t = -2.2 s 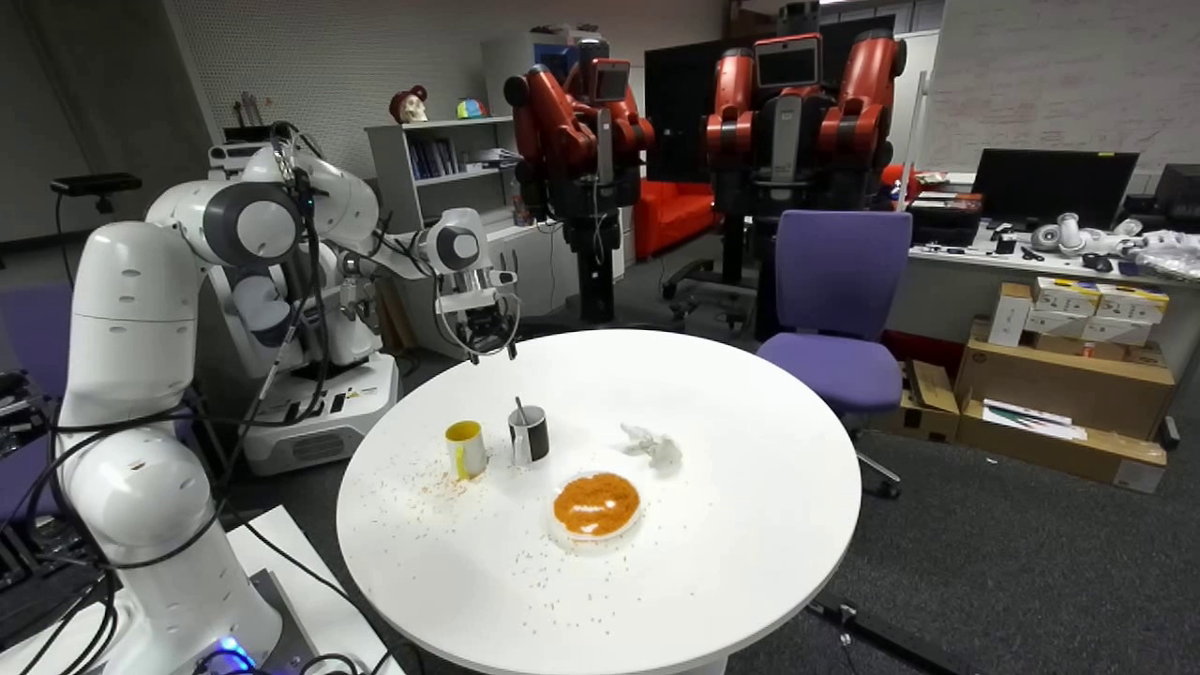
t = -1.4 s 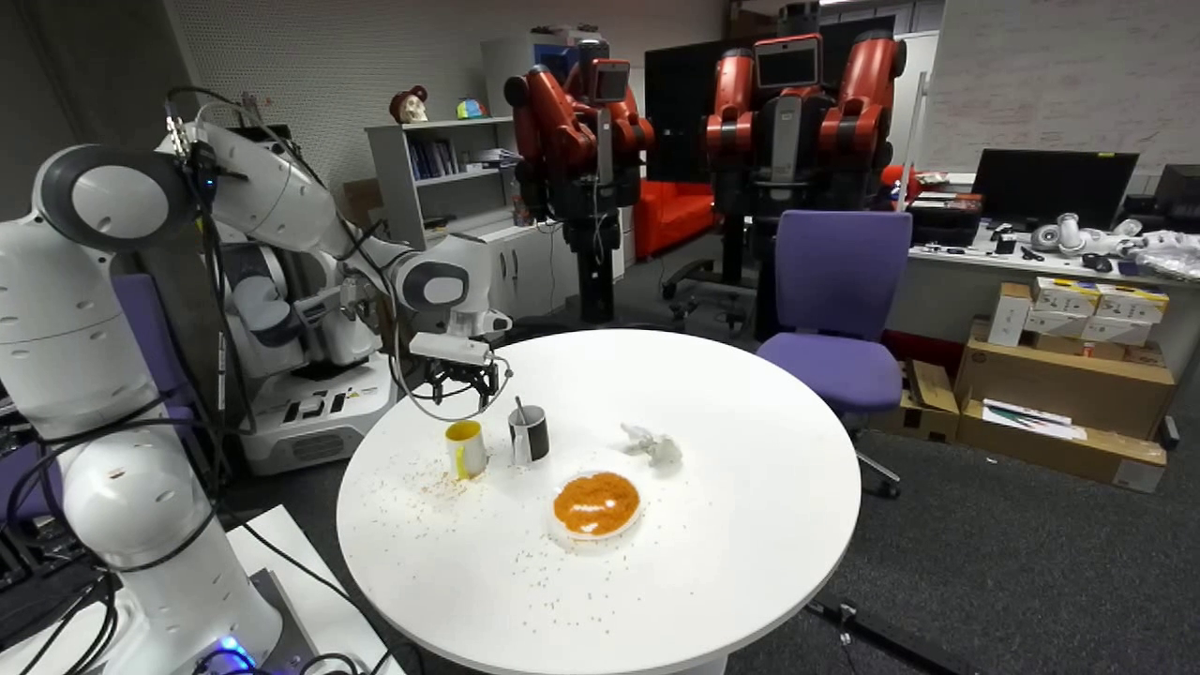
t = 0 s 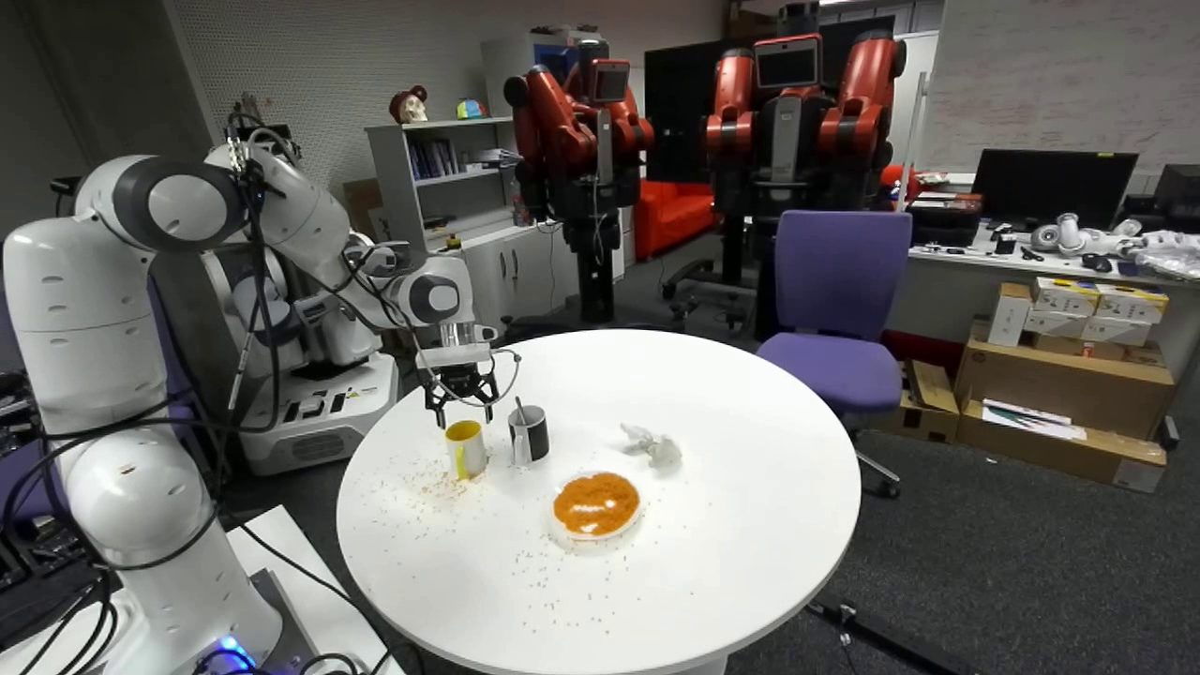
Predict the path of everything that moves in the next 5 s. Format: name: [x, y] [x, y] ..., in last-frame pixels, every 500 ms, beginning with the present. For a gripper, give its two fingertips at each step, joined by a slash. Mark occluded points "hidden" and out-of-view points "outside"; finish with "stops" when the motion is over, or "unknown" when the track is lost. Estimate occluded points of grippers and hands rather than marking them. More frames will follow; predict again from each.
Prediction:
white mug with yellow handle: [465, 450] [467, 450] [469, 448] [472, 446] [474, 444] [485, 430] [498, 415] [511, 401] [532, 402] [555, 404] [566, 398]
gripper: [489, 423]/[447, 429] [490, 436]/[452, 442] [493, 446]/[455, 451] [483, 449]/[461, 452] [475, 450]/[468, 451] [485, 434]/[478, 435] [471, 398]/[463, 398] [498, 394]/[491, 393] [529, 398]/[521, 399] [549, 400]/[543, 404] [557, 398]/[551, 402]

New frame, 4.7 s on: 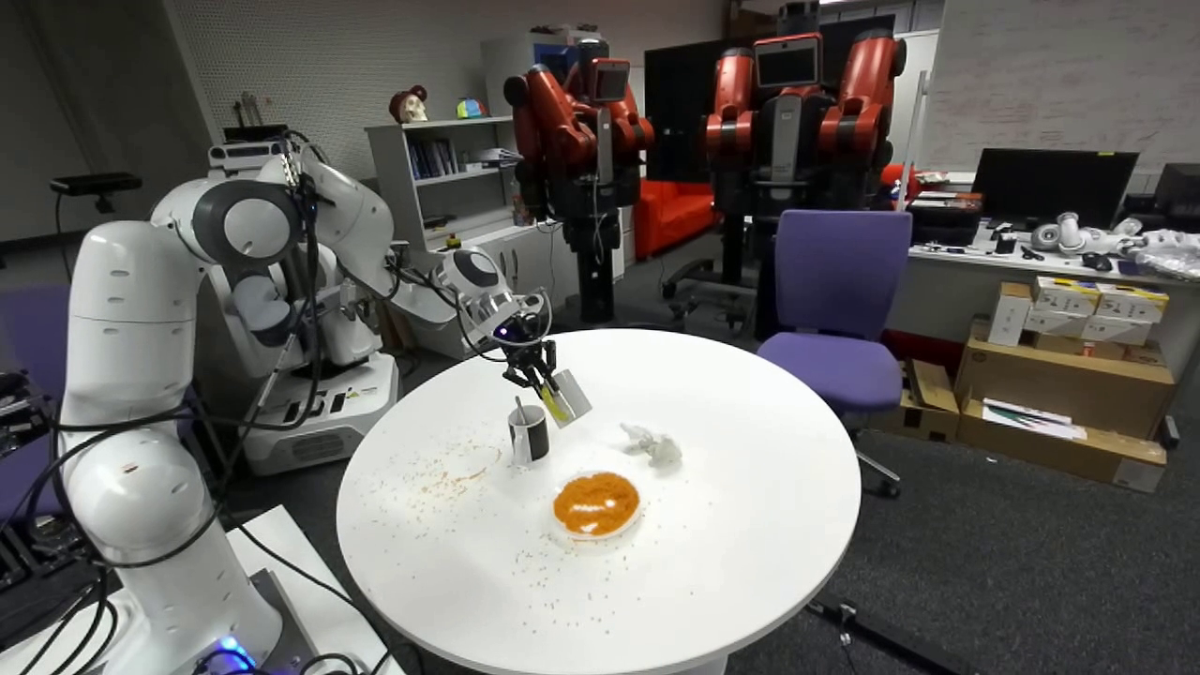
white mug with yellow handle: [564, 399] [566, 398] [570, 396] [566, 393] [555, 390] [546, 391] [538, 395] stops
gripper: [556, 395]/[549, 399] [558, 400]/[552, 404] [565, 398]/[559, 402] [561, 405]/[555, 409] [549, 394]/[543, 398] [538, 380]/[533, 386] stops

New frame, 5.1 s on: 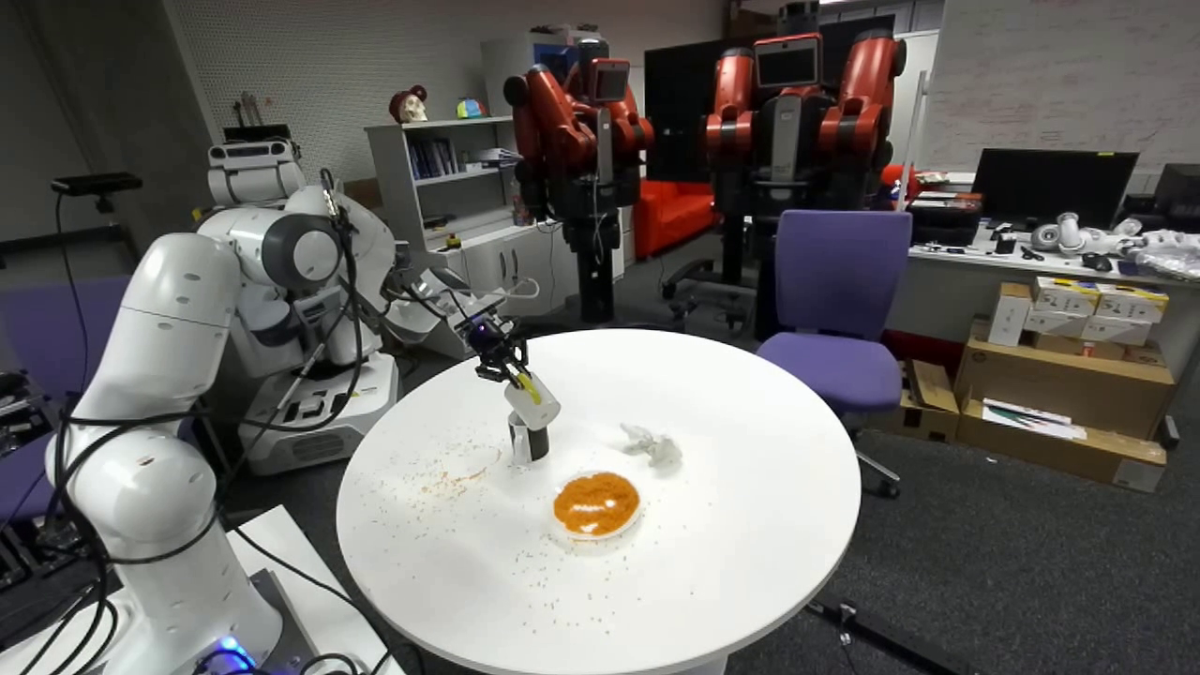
gripper: [530, 381]/[523, 386] [529, 376]/[522, 381] [535, 377]/[529, 381] [541, 378]/[534, 382] [536, 373]/[530, 376] [536, 375]/[530, 377] [539, 377]/[533, 379] [538, 371]/[533, 373] [540, 370]/[534, 371] [543, 369]/[537, 370] [539, 360]/[533, 361]

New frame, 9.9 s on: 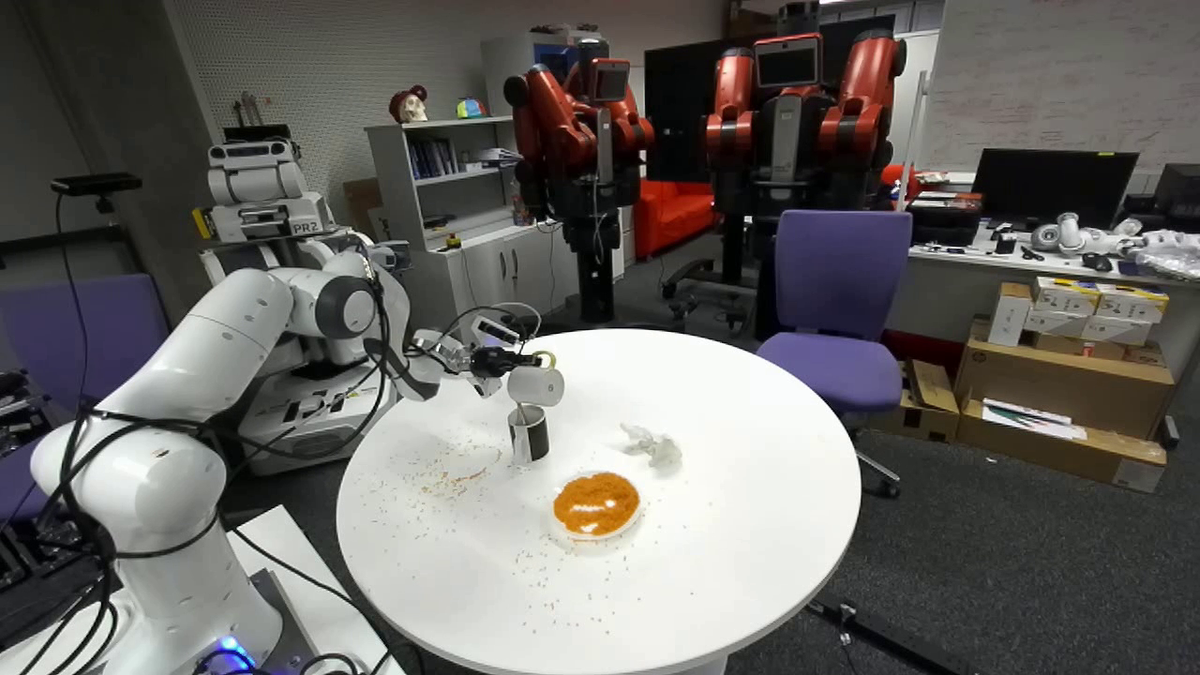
white mug with yellow handle: [536, 383] [536, 381] [535, 380] [535, 377] [536, 374] [537, 373] [537, 372] [539, 370] [539, 365] [538, 359] [532, 345]
gripper: [540, 361]/[535, 359] [541, 362]/[536, 359] [540, 359]/[536, 357] [540, 357]/[535, 354] [541, 354]/[537, 350] [541, 353]/[537, 349] [540, 353]/[536, 350] [541, 353]/[536, 349] [542, 350]/[538, 346] [540, 342]/[535, 339] [535, 324]/[530, 322]

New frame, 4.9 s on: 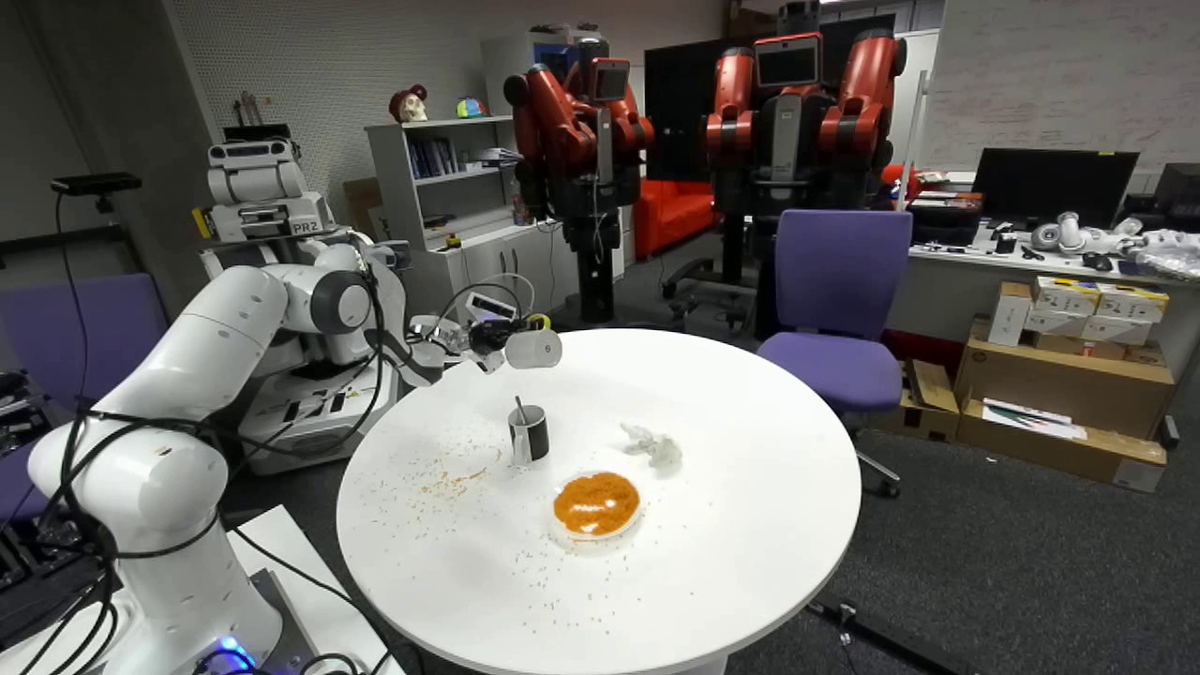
white mug with yellow handle: [532, 347] [531, 329] [522, 333] [497, 338] [466, 342] [475, 344] [496, 351] [500, 361] [481, 375] [471, 401] [465, 410]
gripper: [536, 326]/[530, 324] [535, 305]/[529, 305] [528, 309]/[521, 310] [506, 320]/[499, 321] [472, 335]/[465, 336] [484, 345]/[478, 347] [499, 355]/[493, 357] [499, 367]/[494, 369] [477, 379]/[470, 380] [467, 408]/[460, 408] [467, 416]/[459, 416]

